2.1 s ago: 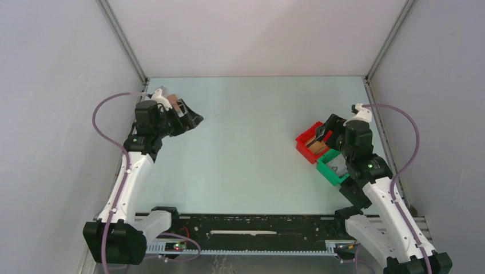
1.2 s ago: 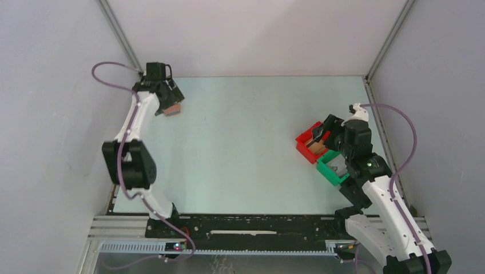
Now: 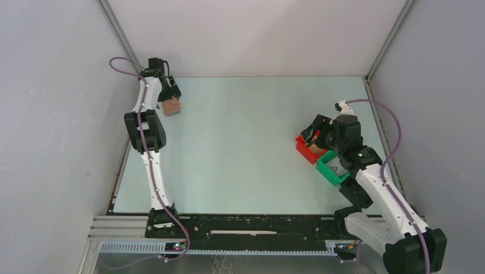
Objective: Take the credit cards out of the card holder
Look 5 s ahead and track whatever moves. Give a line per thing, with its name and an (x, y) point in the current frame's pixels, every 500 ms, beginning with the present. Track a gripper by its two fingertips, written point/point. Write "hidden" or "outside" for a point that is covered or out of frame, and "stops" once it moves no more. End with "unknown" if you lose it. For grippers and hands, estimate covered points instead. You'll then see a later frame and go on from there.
tan leather card holder: (171, 105) (171, 105) (175, 110) (186, 119) (226, 145) (239, 167) stops
robot's left gripper: (160, 107)/(176, 100) (163, 112)/(179, 105) (167, 114)/(179, 109) (179, 124)/(190, 120) (219, 153)/(232, 153) (229, 170)/(247, 171) (213, 166)/(227, 162) (220, 166)/(233, 161) stops
robot's right gripper: (302, 133)/(317, 137) (301, 134)/(316, 139) (300, 136)/(314, 140) (299, 137)/(313, 141) (294, 142)/(308, 146) (277, 156)/(291, 158) (248, 161)/(258, 160) (239, 166)/(245, 164) (237, 165)/(244, 163) (242, 162)/(242, 162) (254, 160)/(254, 160)

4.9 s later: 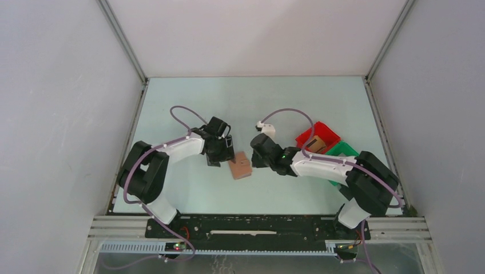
tan leather card holder: (240, 166) (240, 166) (239, 163) (240, 162) (245, 164) (247, 166) (248, 167) (248, 168) (248, 162) (259, 168) (262, 173)
robot's left gripper: (221, 165)/(235, 162) (221, 165)/(235, 162) (224, 166)/(237, 161) (227, 166)/(239, 161) (221, 167)/(235, 165) (236, 160)/(253, 163) (242, 168)/(258, 171) (241, 168)/(255, 172) (225, 154)/(237, 154) (215, 158)/(229, 157) (222, 155)/(237, 154)
robot's right gripper: (253, 159)/(253, 159) (239, 162)/(244, 161) (241, 160)/(243, 159) (252, 158)/(252, 158) (265, 166)/(265, 166) (267, 167)/(267, 167) (267, 168)/(267, 168) (268, 170)/(268, 170) (270, 167)/(270, 167) (280, 169)/(280, 169) (280, 167)/(280, 167)

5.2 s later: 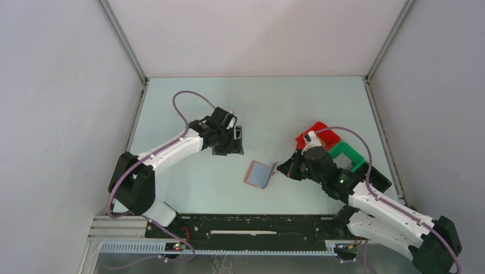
tan leather card holder: (261, 175) (268, 179) (268, 179) (268, 180) (269, 181) (270, 182) (270, 182) (270, 182) (272, 182) stops
robot's left gripper: (227, 154)/(243, 153) (235, 163)/(249, 164) (241, 165)/(255, 166) (252, 169)/(263, 170) (254, 173)/(264, 174) (254, 174)/(264, 173) (254, 174)/(264, 173) (254, 174)/(263, 173) (255, 174)/(261, 174) (260, 177)/(260, 177) (258, 179)/(258, 179)
robot's right gripper: (278, 168)/(278, 168) (287, 174)/(287, 174) (293, 174)/(298, 176) (279, 168)/(282, 169) (281, 181)/(286, 182) (284, 181)/(288, 183) (280, 179)/(283, 181) (281, 179)/(283, 180) (280, 171)/(282, 172) (276, 176)/(276, 176) (279, 178)/(279, 178)

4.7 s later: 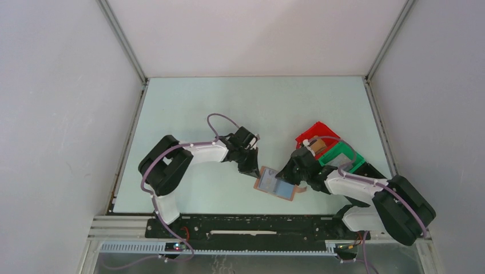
robot's left gripper: (260, 177)/(260, 177) (257, 180)/(257, 180) (250, 175)/(255, 175) (254, 176)/(258, 176) (265, 179)/(268, 179) (265, 180)/(270, 181) (271, 180)/(276, 180) (267, 181)/(272, 181) (266, 181)/(269, 181) (267, 180)/(267, 180) (260, 177)/(260, 177)
robot's right gripper: (277, 176)/(277, 176) (276, 180)/(276, 180) (268, 180)/(269, 180) (268, 179)/(269, 179) (274, 173)/(275, 174) (287, 174)/(288, 174) (281, 179)/(282, 179) stops

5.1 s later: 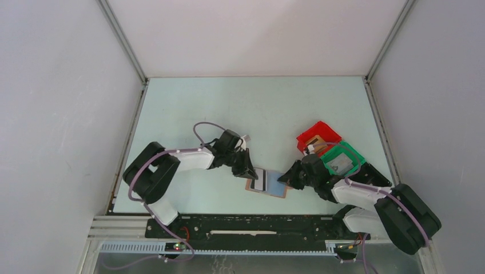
white card with black stripe: (261, 180) (260, 172) (264, 164) (273, 157) (314, 141) (340, 163) (342, 164) stops
robot's left gripper: (257, 177)/(257, 177) (254, 167)/(254, 167) (262, 159)/(262, 159) (263, 157)/(263, 157) (253, 154)/(259, 153) (247, 157)/(254, 157) (246, 158)/(253, 158) (245, 158)/(254, 158) (248, 161)/(257, 161) (250, 171)/(258, 170) (252, 177)/(258, 177)
robot's right gripper: (279, 179)/(280, 180) (276, 166)/(284, 169) (270, 162)/(273, 164) (271, 160)/(271, 160) (314, 140)/(314, 140) (347, 163)/(347, 163) (349, 162)/(349, 162) (341, 159)/(345, 162) (315, 144)/(319, 146) (274, 178)/(275, 178) (267, 177)/(267, 178)

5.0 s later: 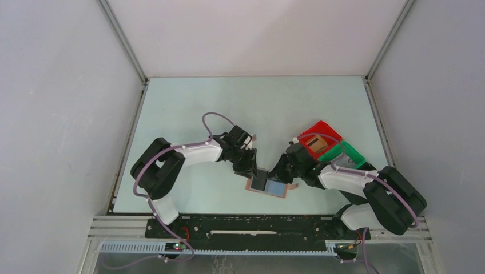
robot's left gripper: (252, 177)/(258, 177) (254, 178)/(256, 178) (257, 178)/(257, 178) (256, 177)/(256, 177) (246, 176)/(246, 176) (247, 176)/(247, 176) (249, 175)/(249, 175) stops

